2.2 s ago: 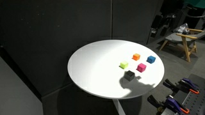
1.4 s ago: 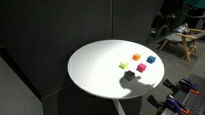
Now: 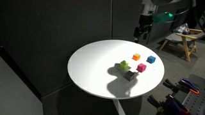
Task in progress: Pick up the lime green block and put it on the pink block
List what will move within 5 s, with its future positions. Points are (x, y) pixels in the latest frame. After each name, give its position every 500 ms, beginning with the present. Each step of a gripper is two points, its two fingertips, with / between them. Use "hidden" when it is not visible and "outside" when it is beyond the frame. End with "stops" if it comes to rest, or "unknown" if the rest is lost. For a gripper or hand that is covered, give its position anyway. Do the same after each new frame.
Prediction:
gripper: (145, 39)/(137, 43) (142, 45)/(135, 48) (138, 48)/(131, 51) (134, 52)/(127, 56) (130, 57)/(124, 60) (130, 57)/(124, 60) (130, 57)/(123, 60) (127, 60)/(121, 63) (125, 63)/(121, 65) (125, 62)/(122, 64) (126, 60)/(123, 62)

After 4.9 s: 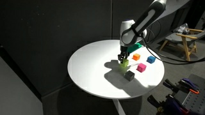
lime green block: (124, 63) (130, 60) (135, 57) (138, 58) (142, 60) (144, 61) (143, 62) stops
gripper: (126, 61)/(122, 63) (130, 57)/(126, 60) (137, 54)/(132, 56) (142, 55)/(138, 57) (145, 58)/(141, 60) (144, 59)/(141, 61) (144, 60)/(140, 62) (145, 59)/(139, 62) (146, 58)/(139, 62) (142, 54)/(135, 57) (145, 49)/(137, 53)

